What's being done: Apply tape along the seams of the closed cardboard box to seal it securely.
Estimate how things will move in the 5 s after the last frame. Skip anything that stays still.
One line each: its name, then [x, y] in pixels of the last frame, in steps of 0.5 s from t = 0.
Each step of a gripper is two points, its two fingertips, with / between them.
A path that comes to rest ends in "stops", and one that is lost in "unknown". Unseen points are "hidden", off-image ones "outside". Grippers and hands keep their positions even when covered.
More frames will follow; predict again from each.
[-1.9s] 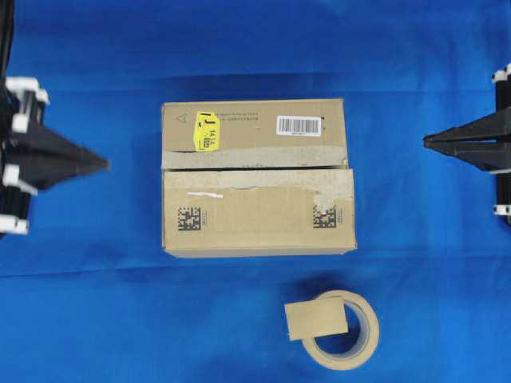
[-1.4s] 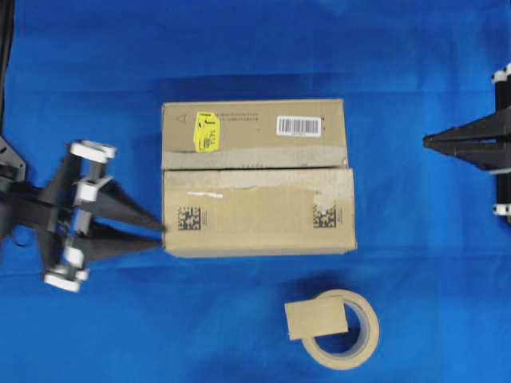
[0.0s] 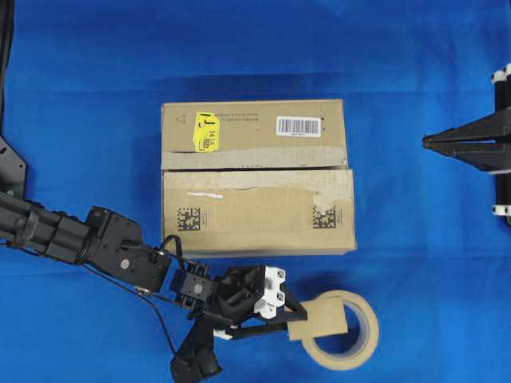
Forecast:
strip of tan packing tape: [316, 318] [316, 318] [307, 321] [304, 254] [281, 187] [262, 169] [262, 169] [256, 169] stops
robot's left gripper: [309, 318]/[285, 330] [296, 330]/[294, 331] [296, 332]/[293, 333] [299, 263]/[297, 264] [279, 183]/[277, 184] [262, 173]/[260, 174] [244, 176]/[242, 177] [233, 179]/[231, 180] [233, 179]/[230, 180] [227, 181]/[225, 181] [232, 181]/[229, 182]
robot's right gripper: [431, 153]/[430, 134] [431, 152]/[430, 134] [430, 154]/[428, 135] [430, 154]/[428, 135] [421, 157]/[419, 138] [413, 158]/[412, 140] [403, 161]/[402, 143] [396, 160]/[395, 142] [395, 160]/[394, 142] [380, 160]/[379, 143] [317, 163]/[318, 116]

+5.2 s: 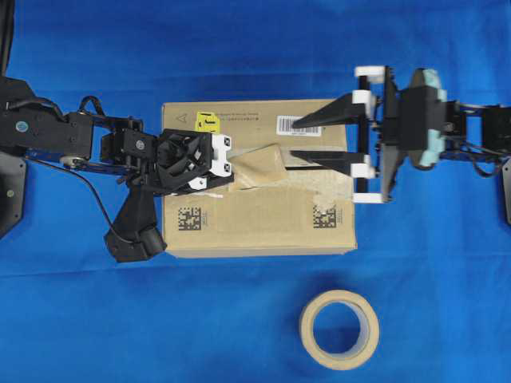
robot's left gripper: [233, 182]/[231, 182] [233, 182]/[231, 182] [233, 182]/[230, 182] [233, 182]/[231, 182] [233, 181]/[230, 182] [248, 177]/[217, 185] [249, 176]/[218, 184] [247, 176]/[216, 183] [243, 173]/[212, 181] [248, 159]/[222, 172] [242, 139]/[235, 162]
robot's right gripper: [294, 164]/[296, 115] [259, 169]/[262, 124] [251, 182]/[253, 139] [255, 187]/[258, 146] [258, 189]/[261, 148] [260, 189]/[263, 148] [262, 190]/[266, 149] [264, 190]/[268, 150] [266, 191]/[270, 151] [276, 189]/[279, 148] [281, 156]/[282, 130]

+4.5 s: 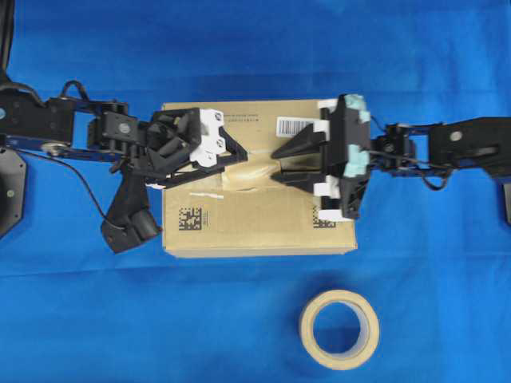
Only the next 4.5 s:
robot's left gripper: [248, 159]/[222, 172] [242, 139]/[235, 162] [241, 160]/[241, 164] [246, 167]/[245, 170] [226, 167]/[226, 170] [239, 163]/[239, 166] [250, 178]/[250, 181] [230, 185]/[230, 188] [216, 180]/[216, 183] [215, 166]/[215, 170]
robot's right gripper: [276, 189]/[279, 148] [281, 156]/[282, 130] [257, 153]/[258, 138] [246, 170]/[247, 156] [264, 175]/[265, 161] [273, 166]/[275, 153] [248, 176]/[249, 162] [259, 187]/[260, 174] [282, 189]/[284, 176] [295, 175]/[296, 160]

